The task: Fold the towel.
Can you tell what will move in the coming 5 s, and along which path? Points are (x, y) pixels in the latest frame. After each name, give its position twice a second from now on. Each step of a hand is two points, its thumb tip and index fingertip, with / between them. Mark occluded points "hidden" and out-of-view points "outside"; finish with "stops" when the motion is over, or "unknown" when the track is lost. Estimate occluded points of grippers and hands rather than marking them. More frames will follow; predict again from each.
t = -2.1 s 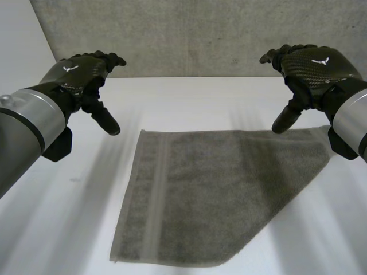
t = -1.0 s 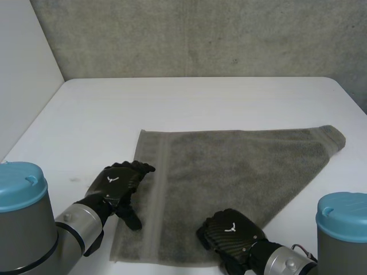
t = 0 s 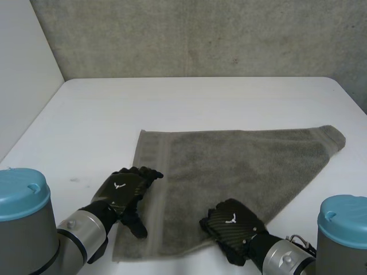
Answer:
grey towel: (210, 183) (212, 180) (213, 178) (218, 174) (230, 166) (233, 162) (229, 160) (227, 156) (206, 80) (191, 127) (186, 124)
left robot hand: (143, 235)/(161, 175) (152, 241)/(170, 182) (160, 248)/(178, 189) (154, 229)/(165, 195) (148, 180)/(155, 165) (142, 158)/(148, 146) (136, 155)/(141, 145) (135, 150)/(140, 139) (114, 59)/(119, 46) (120, 121)/(126, 107) (118, 100)/(125, 85)
right robot hand: (231, 258)/(204, 228) (233, 243)/(211, 216) (235, 228)/(218, 204) (236, 222)/(221, 199) (236, 206)/(220, 183) (236, 217)/(219, 186) (240, 205)/(223, 176) (244, 164)/(231, 144) (241, 68)/(222, 45) (227, 173)/(206, 137) (232, 171)/(213, 131)

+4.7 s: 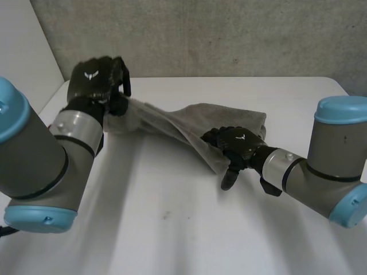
grey towel: (192, 127) (182, 121) (172, 115) (164, 110) (159, 108) (154, 107) (156, 115) (167, 116) (183, 110) (192, 163) (186, 151)
left robot hand: (122, 109)/(128, 94) (116, 94)/(124, 79) (111, 78)/(120, 65) (106, 63)/(116, 49) (102, 46)/(113, 32) (98, 30)/(110, 15) (100, 37)/(111, 24) (96, 42)/(105, 29) (84, 33)/(92, 20) (92, 96)/(98, 86) (102, 116)/(107, 109)
right robot hand: (225, 187)/(203, 138) (236, 161)/(220, 126) (247, 135)/(238, 115) (254, 120)/(249, 108) (243, 146)/(235, 123) (232, 172)/(222, 137) (241, 162)/(230, 130) (266, 121)/(256, 99) (294, 76)/(283, 60) (295, 139)/(278, 127) (270, 109)/(261, 95)

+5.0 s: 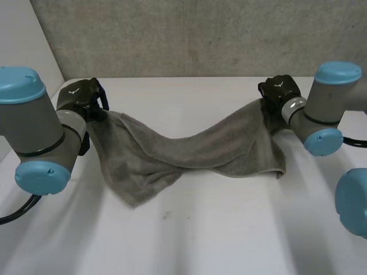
grey towel: (186, 151) (182, 148) (181, 147) (181, 141) (194, 155) (215, 183) (208, 174) (201, 165) (194, 155) (198, 166) (201, 175)
left robot hand: (102, 116)/(107, 109) (95, 110)/(98, 102) (92, 108)/(96, 101) (85, 105)/(90, 98) (80, 116)/(85, 109) (77, 138)/(85, 133) (71, 147)/(79, 140) (64, 157)/(73, 147) (57, 166)/(67, 155) (70, 164)/(79, 153) (83, 161)/(90, 152)
right robot hand: (270, 109)/(261, 95) (277, 137)/(264, 106) (276, 156)/(264, 129) (310, 119)/(300, 102) (335, 108)/(321, 94) (334, 137)/(315, 125) (337, 148)/(317, 134) (339, 159)/(319, 142) (342, 170)/(321, 150) (329, 163)/(311, 144) (315, 157)/(299, 139)

